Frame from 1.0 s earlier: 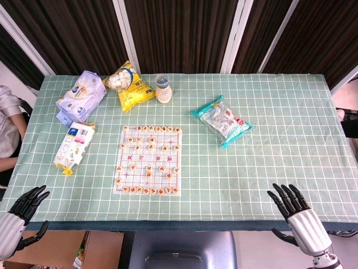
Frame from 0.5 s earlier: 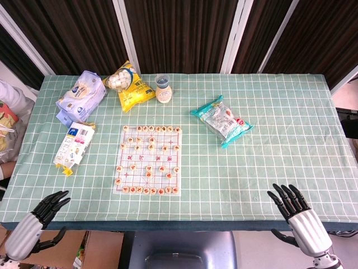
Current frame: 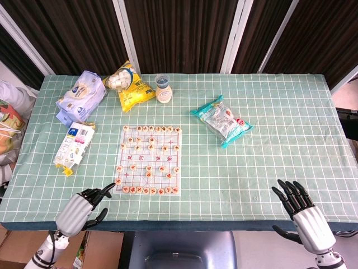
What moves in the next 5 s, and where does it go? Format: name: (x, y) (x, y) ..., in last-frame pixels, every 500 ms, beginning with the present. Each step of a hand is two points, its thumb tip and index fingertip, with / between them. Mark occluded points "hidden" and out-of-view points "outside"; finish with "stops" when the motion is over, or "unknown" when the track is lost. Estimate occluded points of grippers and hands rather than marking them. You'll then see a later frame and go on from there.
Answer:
round wooden xiangqi piece: (125, 189) (125, 189) (125, 189) (125, 189) (125, 190) (124, 189) (123, 183) (130, 176) (131, 173) (132, 174) (135, 175)
left robot hand: (106, 208)/(115, 184) (120, 199)/(128, 181) (123, 194)/(128, 181) (122, 195)/(127, 184) (124, 195)/(128, 185) (123, 193)/(126, 186) (122, 187)/(124, 178) (130, 180)/(132, 172) (131, 178)/(133, 170) (132, 179)/(134, 171) (134, 179)/(136, 170)

